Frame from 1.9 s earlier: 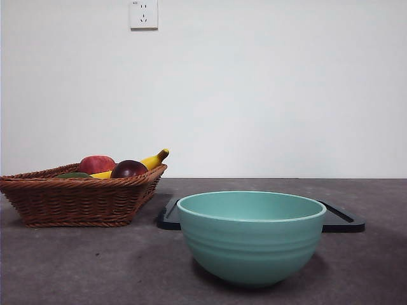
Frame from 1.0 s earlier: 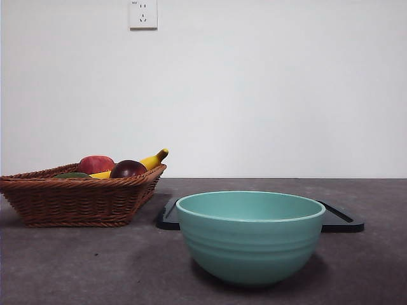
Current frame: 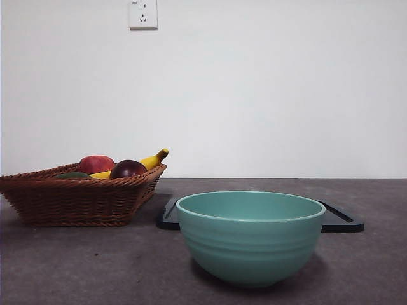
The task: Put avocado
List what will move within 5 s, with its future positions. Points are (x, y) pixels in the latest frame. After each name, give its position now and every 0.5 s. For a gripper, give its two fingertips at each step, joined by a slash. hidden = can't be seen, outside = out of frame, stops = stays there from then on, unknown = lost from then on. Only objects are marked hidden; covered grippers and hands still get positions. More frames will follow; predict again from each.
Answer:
dark green avocado: (72, 189) (72, 189) (72, 189) (72, 189) (72, 189) (72, 189) (72, 187) (73, 167) (133, 122) (223, 148) (247, 208)
left gripper: outside outside (36, 26)/(64, 4) (15, 50)/(74, 9) (23, 98)/(88, 79) (45, 180)/(102, 179) (49, 202)/(94, 202) (57, 175)/(94, 176) (111, 130)/(158, 129) (195, 158)/(256, 158) (217, 216)/(278, 218)

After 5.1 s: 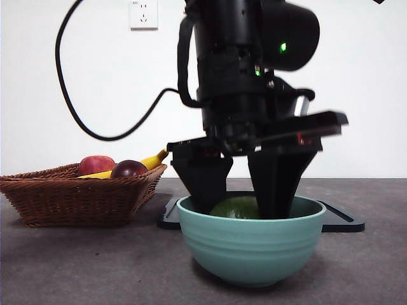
dark green avocado: (245, 229) (241, 235) (243, 237) (243, 237) (243, 237) (243, 237) (240, 237) hidden (270, 166) (264, 185) (245, 192)
teal bowl: (251, 237) (246, 235) (251, 237) (251, 237) (251, 237) (251, 237) (259, 234) (269, 216) (262, 180) (256, 188) (249, 194)
left gripper: (215, 236)/(275, 239) (206, 225)/(287, 224) (211, 159)/(299, 147) outside outside outside outside outside outside outside outside
right gripper: outside outside outside outside outside (274, 157)/(345, 181) (291, 225)/(340, 230) (310, 214)/(317, 215) (296, 172)/(302, 173) (285, 180)/(298, 184) (309, 50)/(360, 52)

